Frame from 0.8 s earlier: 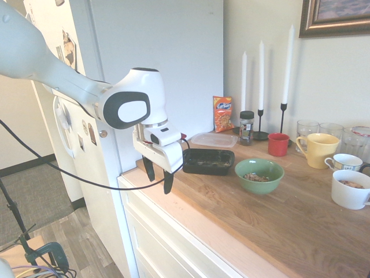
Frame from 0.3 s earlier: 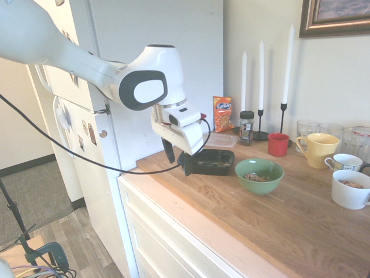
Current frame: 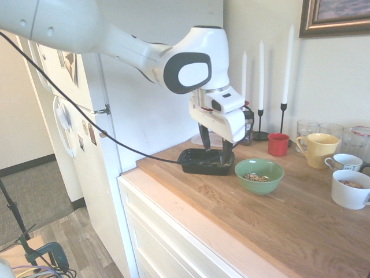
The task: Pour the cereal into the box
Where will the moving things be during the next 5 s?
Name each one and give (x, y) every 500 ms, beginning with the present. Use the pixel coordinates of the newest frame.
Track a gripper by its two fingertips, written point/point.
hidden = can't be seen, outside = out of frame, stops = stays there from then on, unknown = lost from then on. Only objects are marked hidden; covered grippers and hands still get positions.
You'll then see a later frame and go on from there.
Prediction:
green bowl: (259, 176) (259, 176) (259, 176) (259, 176) (259, 175) (259, 172) (259, 168) (243, 160) (217, 149) (217, 147) (218, 146)
gripper: (228, 161)/(212, 149) (280, 178)/(263, 161) (289, 196)/(272, 178) (285, 202)/(269, 184) (279, 199)/(268, 186) (275, 195)/(271, 191) (273, 184)/(272, 182) (262, 161)/(260, 160) (232, 151)/(231, 151) (226, 135)/(225, 135) (230, 131)/(229, 132)

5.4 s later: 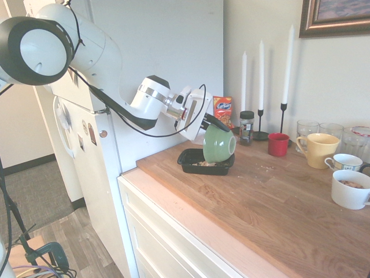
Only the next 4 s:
green bowl: (219, 144) (221, 140) (223, 135) (230, 144) (239, 158) (256, 166) (272, 178) (279, 184) (280, 184)
gripper: (227, 129)/(226, 131) (227, 119)/(227, 120) (229, 120)/(229, 121) (244, 127)/(243, 128) (256, 161)/(255, 160) (268, 181)/(267, 179) (285, 196)/(284, 194) (290, 201)/(289, 199) (291, 202)/(288, 196)

